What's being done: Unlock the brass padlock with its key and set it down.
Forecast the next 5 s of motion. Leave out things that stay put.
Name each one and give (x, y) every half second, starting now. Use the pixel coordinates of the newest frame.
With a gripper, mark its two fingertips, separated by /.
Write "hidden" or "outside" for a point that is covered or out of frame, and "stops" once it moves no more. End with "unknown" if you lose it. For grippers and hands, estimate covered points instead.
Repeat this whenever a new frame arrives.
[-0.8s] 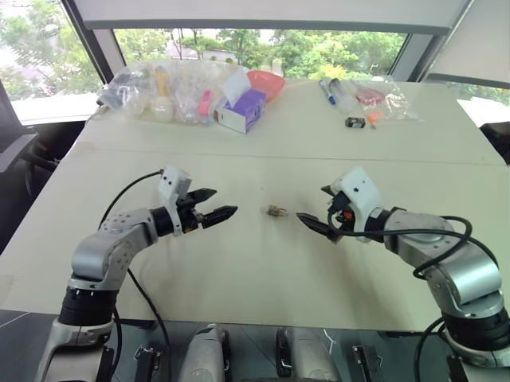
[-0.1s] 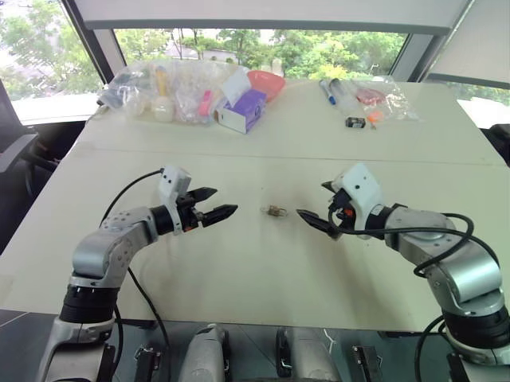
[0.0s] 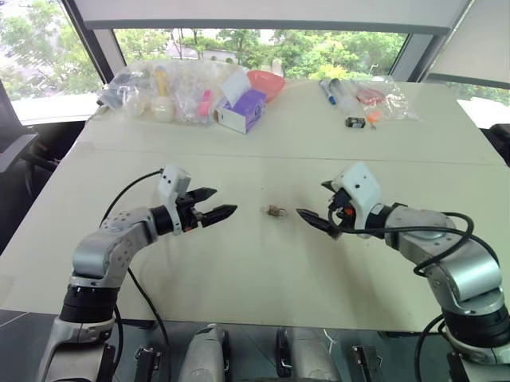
brass padlock: (277, 212) (273, 211) (272, 211) (277, 201) (272, 161) (271, 159) (272, 160) (274, 162) (270, 162) (268, 160) (266, 160)
small metal key: (265, 209) (261, 208) (260, 208) (267, 199) (257, 159) (257, 158) (257, 158) (260, 161) (254, 161) hidden hidden
left gripper: (217, 190)/(237, 206) (210, 196)/(222, 220) (213, 197)/(226, 223) (218, 189)/(233, 210) (240, 160)/(252, 170) (252, 151)/(260, 159) (257, 156)/(259, 158) (260, 159)/(261, 162) (249, 151)/(256, 166) (257, 154)/(261, 164) (264, 154)/(266, 162)
right gripper: (320, 184)/(296, 209) (285, 189)/(271, 217) (275, 198)/(264, 225) (273, 197)/(271, 205) (264, 152)/(261, 166) (260, 150)/(258, 165) (261, 151)/(259, 166) (264, 154)/(261, 168) (260, 154)/(257, 167) stops

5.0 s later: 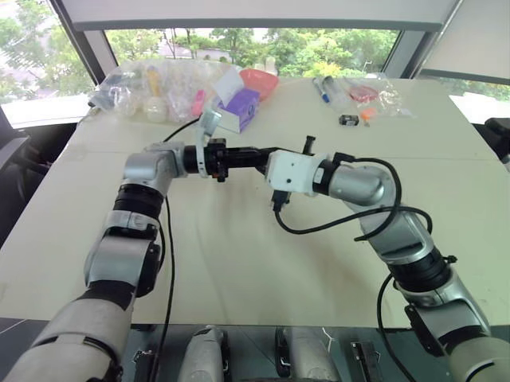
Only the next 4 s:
brass padlock: (266, 160) (262, 161) (259, 162) (258, 163) (257, 164) (256, 163) (256, 161) (279, 187) (291, 206)
left gripper: (264, 154)/(266, 162) (263, 155)/(262, 162) (262, 156)/(260, 162) (262, 157)/(260, 164) (262, 159)/(259, 165) (262, 155)/(259, 162) (263, 151)/(260, 158) (287, 177)/(284, 183) (297, 197)/(298, 202)
right gripper: (257, 150)/(255, 166) (287, 124)/(265, 156) (297, 118)/(267, 154) (293, 126)/(264, 158) (289, 134)/(261, 162) (291, 137)/(262, 162) (294, 136)/(264, 162) (313, 183)/(289, 213) (325, 210)/(304, 242)

